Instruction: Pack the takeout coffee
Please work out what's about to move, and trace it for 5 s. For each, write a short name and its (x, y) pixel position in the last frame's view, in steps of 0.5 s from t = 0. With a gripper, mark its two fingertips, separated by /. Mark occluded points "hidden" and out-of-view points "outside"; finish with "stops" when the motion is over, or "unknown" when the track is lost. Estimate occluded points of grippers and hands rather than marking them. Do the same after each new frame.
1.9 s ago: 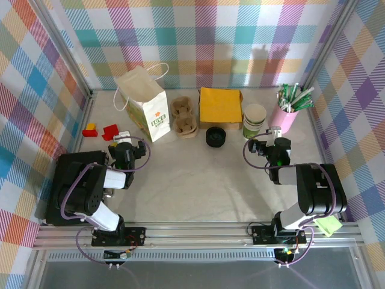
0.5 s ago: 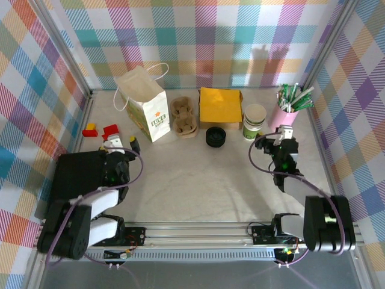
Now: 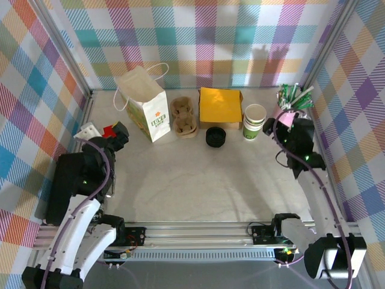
green paper cup: (254, 117) (254, 117) (254, 117) (254, 117) (254, 115) (246, 115) (224, 127) (207, 150) (199, 164) (194, 172) (193, 172)
robot's left gripper: (97, 137)/(117, 124) (136, 137)/(157, 131) (151, 141)/(169, 139) (152, 142)/(170, 139) (152, 142)/(170, 139) (150, 137)/(168, 135) (145, 134)/(164, 131) (127, 141)/(147, 137) stops
robot's right gripper: (270, 123)/(288, 135) (259, 114)/(276, 123) (260, 110)/(272, 117) (261, 114)/(267, 118) (264, 115)/(265, 116) (268, 102)/(268, 102) (244, 103)/(244, 103) (219, 144)/(219, 144) (206, 162)/(206, 162) (203, 166)/(205, 166) (196, 159)/(205, 158)

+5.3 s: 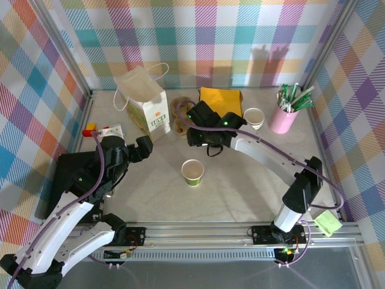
black cup lid: hidden (215, 136) (215, 136) (216, 136) (217, 137) (218, 136) (218, 130) (207, 129) (199, 131) (195, 133) (197, 134)
robot's left gripper: (126, 144)/(147, 138) (130, 144)/(150, 140) (129, 144)/(149, 140) (129, 145)/(149, 141) (129, 145)/(148, 141) (128, 145)/(148, 141) (132, 145)/(150, 142) (160, 142)/(176, 144) (180, 136)/(195, 140) (189, 136)/(198, 138) (193, 137)/(196, 137)
robot's right gripper: (193, 138)/(203, 136) (203, 130)/(212, 129) (204, 131)/(213, 131) (206, 133)/(214, 133) (207, 134)/(213, 134) (208, 134)/(211, 134) (209, 127)/(210, 127) (196, 123)/(197, 123) (189, 126)/(190, 126) (188, 127)/(188, 128) (192, 125)/(195, 127)

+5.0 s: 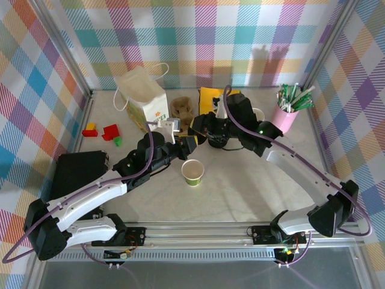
robot's left gripper: (193, 137)/(196, 137) (193, 132)/(196, 131) (197, 138)/(199, 136) (197, 142)/(199, 140) (195, 143)/(197, 141) (195, 143)/(197, 140) (195, 143)/(197, 140) (194, 144)/(196, 142) (194, 143)/(196, 140) (177, 142)/(185, 133) (155, 137)/(167, 137)
robot's right gripper: (192, 125)/(195, 127) (212, 127)/(220, 125) (217, 148)/(224, 139) (212, 151)/(218, 138) (206, 148)/(209, 139) (205, 146)/(208, 138) (207, 145)/(209, 138) (208, 146)/(210, 137) (208, 144)/(209, 141) (206, 141)/(206, 140) (205, 144)/(205, 143)

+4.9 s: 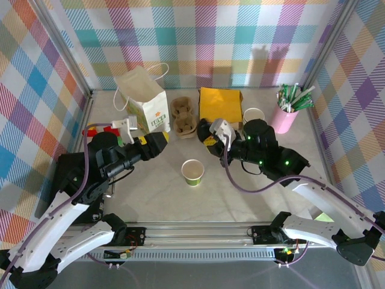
black cup lid: (205, 131) (202, 151) (200, 153) (199, 154) (201, 155) (205, 157) (221, 173) (221, 176) (217, 175) (217, 175) (217, 169)
robot's left gripper: (156, 137)/(167, 135) (160, 143)/(171, 147) (172, 146)/(183, 151) (184, 146)/(194, 140) (189, 151)/(199, 142) (195, 152)/(200, 148) (196, 150)/(198, 149) (188, 154)/(190, 152) (182, 153)/(186, 152) stops
robot's right gripper: (206, 142)/(206, 142) (203, 152)/(203, 152) (202, 155)/(202, 155) (200, 156)/(200, 155) (199, 157)/(199, 157) (198, 158)/(198, 158) (202, 158)/(203, 157) (226, 162)/(238, 161) (226, 169)/(238, 170) (222, 173)/(230, 174) (224, 174)/(226, 174)

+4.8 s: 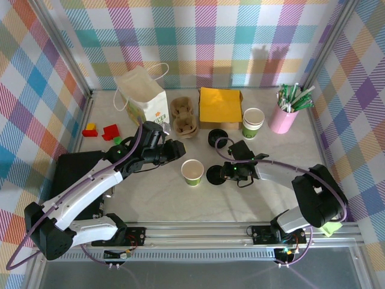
black cup lid: (217, 175) (218, 160) (221, 165) (219, 163) (217, 156) (209, 145) (195, 138) (198, 142) (195, 144) (192, 151) (189, 162)
robot's left gripper: (180, 152)/(185, 150) (180, 144)/(189, 148) (199, 153)/(204, 175) (205, 149)/(217, 160) (209, 155)/(215, 155) (202, 146)/(204, 145) (188, 142)/(190, 140) (192, 145)/(193, 143) (187, 148)/(193, 139) (159, 141)/(170, 138) (167, 156)/(178, 155)
robot's right gripper: (223, 175)/(227, 175) (225, 160)/(227, 160) (228, 168)/(229, 168) (226, 162)/(227, 162) (224, 155)/(225, 155) (227, 146)/(235, 141) (210, 161)/(213, 151) (203, 154)/(205, 146) (203, 147)/(203, 147) (200, 149)/(200, 148) (198, 157)/(198, 157)

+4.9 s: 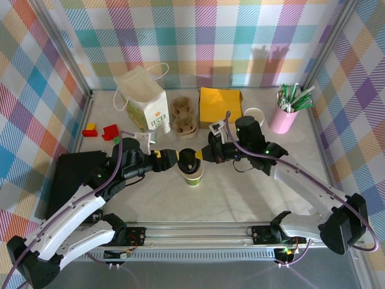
black cup lid: (189, 161) (190, 164) (192, 166) (194, 169) (194, 169) stops
robot's left gripper: (166, 154)/(177, 153) (172, 157)/(183, 157) (176, 159)/(186, 158) (177, 160)/(187, 159) (177, 161)/(187, 160) (175, 163)/(186, 162) (174, 167)/(186, 167) (173, 168)/(185, 168) (170, 168)/(184, 168) (170, 168)/(184, 168) (177, 169)/(186, 169)
robot's right gripper: (198, 155)/(198, 155) (199, 161)/(199, 161) (202, 162)/(202, 163) (202, 162)/(205, 164) (201, 164)/(205, 167) (196, 166)/(202, 168) (195, 168)/(204, 169) (197, 169)/(206, 169) (195, 170)/(203, 170) (194, 171)/(203, 171) (197, 170)/(207, 170)

